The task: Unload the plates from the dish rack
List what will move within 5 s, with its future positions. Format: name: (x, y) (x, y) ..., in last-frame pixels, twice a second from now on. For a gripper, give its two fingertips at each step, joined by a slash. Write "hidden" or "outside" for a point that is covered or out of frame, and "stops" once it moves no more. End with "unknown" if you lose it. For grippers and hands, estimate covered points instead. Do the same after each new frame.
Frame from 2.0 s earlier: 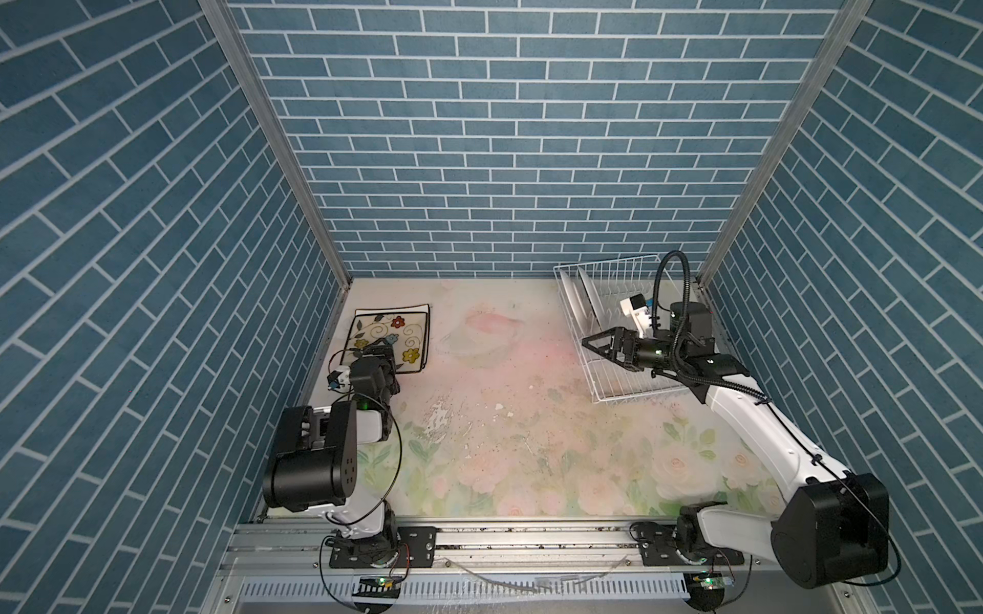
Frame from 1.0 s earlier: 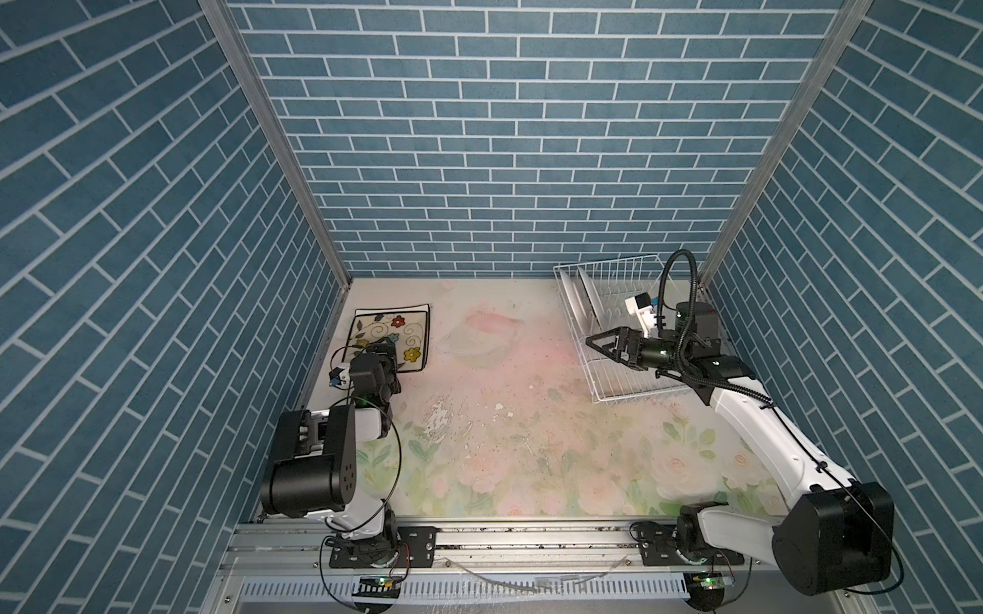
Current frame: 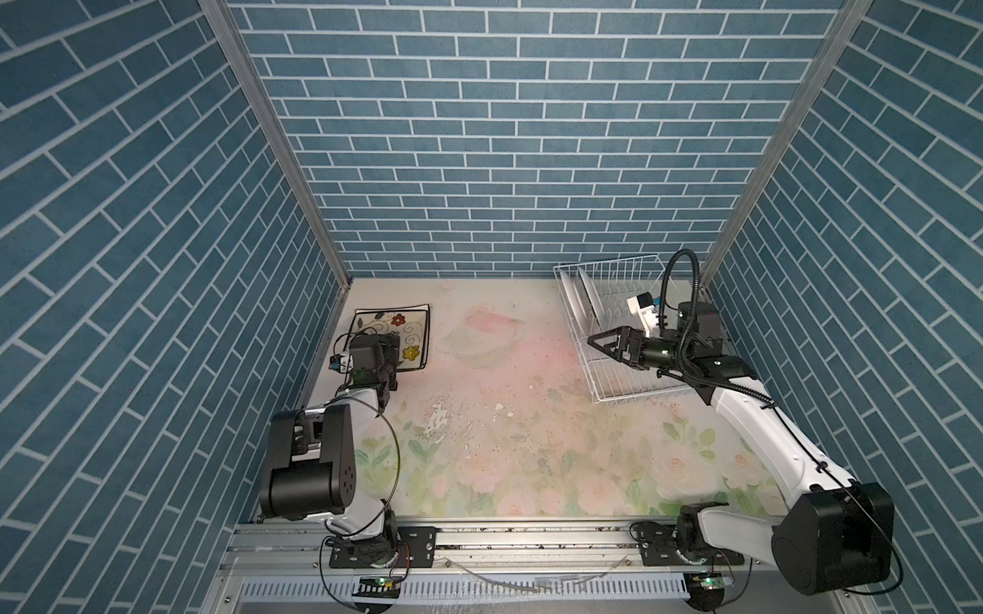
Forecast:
robot's left gripper: (389, 369)/(391, 335) (391, 367)/(393, 333) (393, 367)/(395, 333) (395, 365)/(397, 331) (393, 366)/(395, 332) (389, 373)/(392, 339) (395, 365)/(411, 335) (435, 367)/(460, 346) (451, 376)/(476, 358) (453, 383)/(478, 363) (454, 383)/(478, 364)
robot's right gripper: (590, 340)/(603, 347) (590, 340)/(603, 347) (591, 339)/(604, 347) (591, 339)/(604, 346) (592, 339)/(605, 346) (593, 341)/(607, 348) (611, 347)/(640, 354) (601, 330)/(638, 327) (574, 315)/(603, 307) (563, 309)/(584, 301) (565, 303)/(579, 297)

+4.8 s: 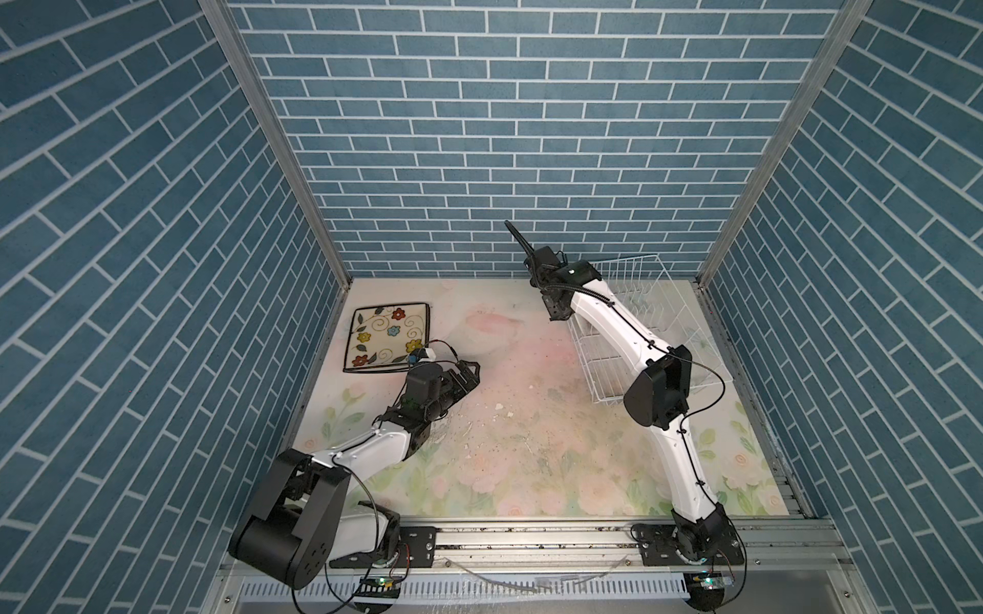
round green-rimmed plate: (574, 301) (574, 301) (574, 301) (573, 298) (572, 294) (566, 292) (563, 286) (559, 279) (562, 285) (563, 311) (544, 328)
robot's left gripper: (454, 385)/(478, 365) (454, 384)/(478, 364) (454, 385)/(477, 365) (453, 386)/(477, 366) (453, 386)/(477, 366) (453, 383)/(477, 364) (454, 380)/(479, 361) (456, 379)/(481, 361) (456, 375)/(481, 358) (457, 365)/(481, 349) (473, 358)/(490, 346)
robot's right gripper: (564, 305)/(580, 299) (567, 303)/(577, 298) (572, 293)/(579, 290) (574, 297)/(579, 294) (579, 293)/(581, 292) (576, 294)/(578, 293) (574, 285)/(576, 284) (569, 272)/(570, 271) (571, 271)/(573, 271) (582, 305)/(584, 305) (567, 327)/(569, 327)

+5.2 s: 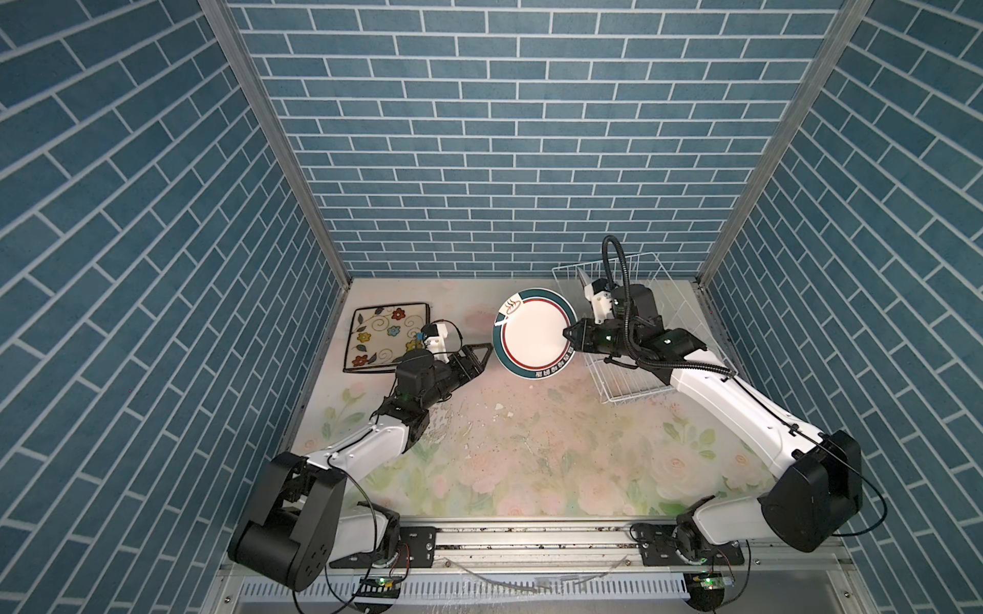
round green-rimmed plate: (536, 333) (530, 330) (524, 333) (521, 335) (514, 339) (505, 341) (503, 340) stops
robot's right gripper: (564, 330)/(565, 331) (558, 330)/(559, 331) (552, 333)/(552, 333) (550, 332)/(552, 333) (556, 325)/(568, 333) (575, 327)/(600, 334) (588, 332)/(618, 336) (597, 333)/(628, 337) stops

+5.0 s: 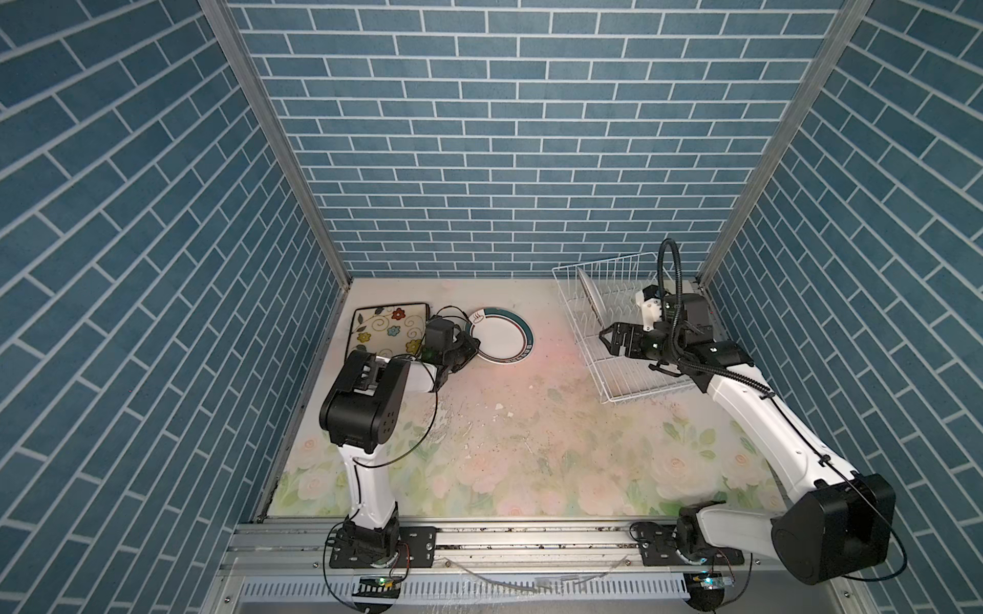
round orange sunburst plate: (591, 298) (591, 298) (591, 298) (591, 298) (591, 298) (591, 298) (591, 298) (590, 296) (585, 291) stops
robot's left gripper: (476, 344)/(479, 341) (470, 351)/(480, 342) (463, 362)/(479, 345) (458, 365)/(474, 349) (452, 368)/(471, 353) (457, 375)/(476, 360) (462, 370)/(480, 355) (462, 370)/(480, 356) (462, 365)/(479, 351) (456, 361)/(475, 348) (450, 358)/(470, 345)
robot's right gripper: (601, 332)/(632, 337) (601, 333)/(633, 336) (610, 341)/(644, 345) (605, 336)/(639, 332) (590, 308)/(616, 300) (588, 304)/(601, 298) (594, 301)/(601, 297) (597, 294)/(599, 293) (596, 293)/(598, 292) (599, 281)/(601, 280) (613, 277)/(615, 276)

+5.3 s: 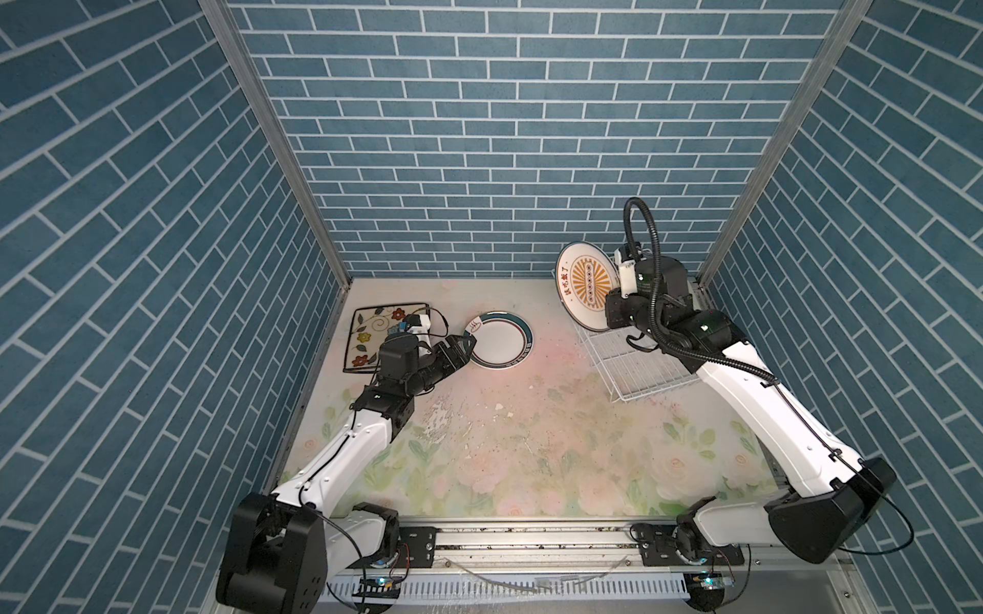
round orange sunburst plate: (588, 287) (560, 305) (547, 306) (538, 308) (530, 315) (510, 321) (497, 325) (497, 329) (496, 331) stops
robot's left gripper: (457, 352)/(475, 339) (489, 340)/(505, 330) (509, 333)/(519, 327) (515, 323)/(517, 321) (511, 326)/(512, 324) (483, 334)/(485, 332) (476, 337)/(478, 336) (477, 337)/(479, 336) (477, 341)/(479, 339) (474, 345)/(481, 339) (463, 345)/(481, 335)
robot's right gripper: (609, 292)/(611, 292) (579, 313)/(581, 314) (566, 315)/(568, 315) (561, 318)/(562, 319) (564, 308)/(574, 319) (588, 307)/(606, 319) (598, 313)/(618, 325) (602, 319)/(623, 331) stops

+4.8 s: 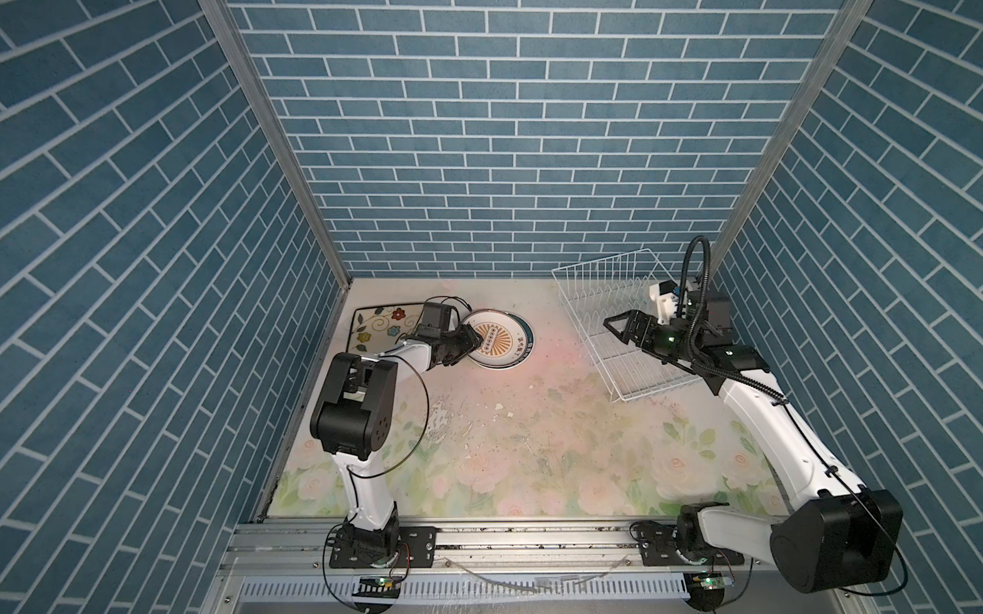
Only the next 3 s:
robot's left gripper: (467, 349)/(482, 338) (462, 349)/(482, 340) (456, 352)/(482, 343) (419, 336)/(457, 329) (397, 347)/(439, 348) (389, 359)/(431, 361) (379, 364)/(419, 363)
robot's right gripper: (606, 321)/(627, 332) (607, 322)/(629, 333) (612, 322)/(637, 334) (651, 344)/(690, 353) (668, 353)/(707, 362) (665, 343)/(703, 350) (663, 339)/(701, 346)

